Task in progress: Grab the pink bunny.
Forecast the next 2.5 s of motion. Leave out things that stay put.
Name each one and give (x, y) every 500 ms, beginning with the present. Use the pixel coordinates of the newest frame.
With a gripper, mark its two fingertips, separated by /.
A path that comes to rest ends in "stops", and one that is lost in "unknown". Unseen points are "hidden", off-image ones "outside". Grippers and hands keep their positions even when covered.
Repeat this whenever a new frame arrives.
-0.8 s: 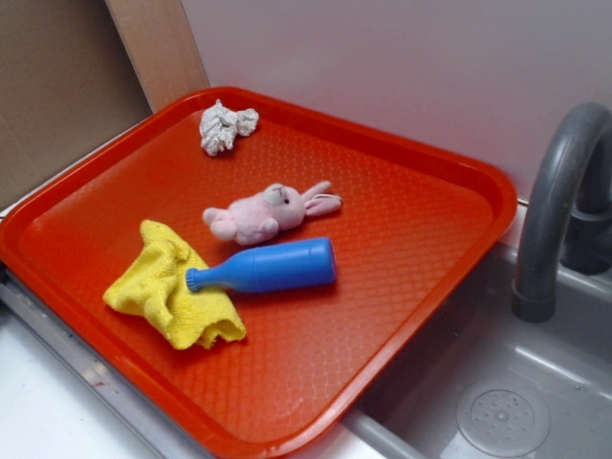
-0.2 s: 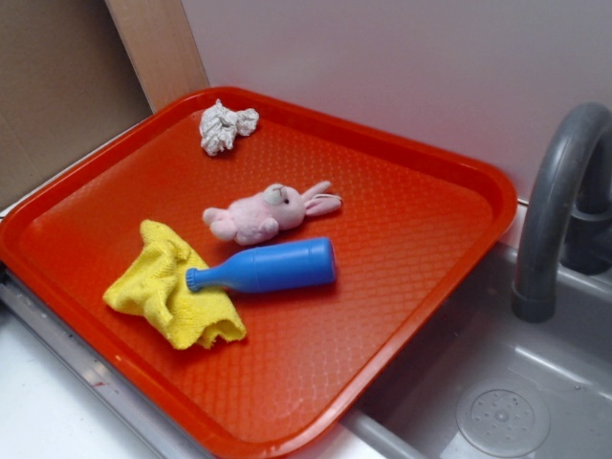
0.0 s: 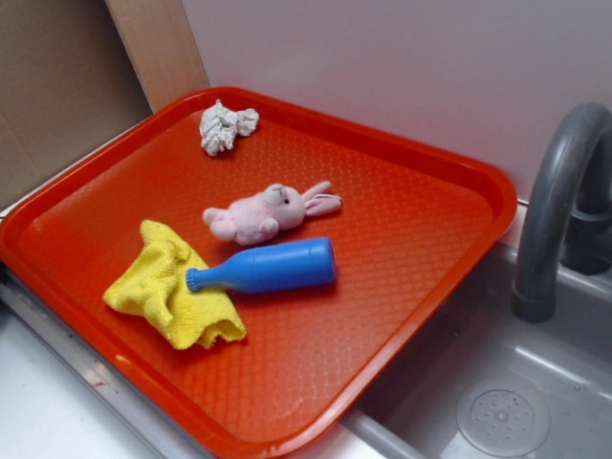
pink plush bunny: (268, 213) (268, 213) (268, 213) (268, 213) (263, 211) (252, 198)
robot's right gripper: outside (105, 67)/(141, 87) (205, 126)/(238, 151) (259, 180)/(288, 210) (252, 200)/(277, 229) (253, 202)/(273, 223)

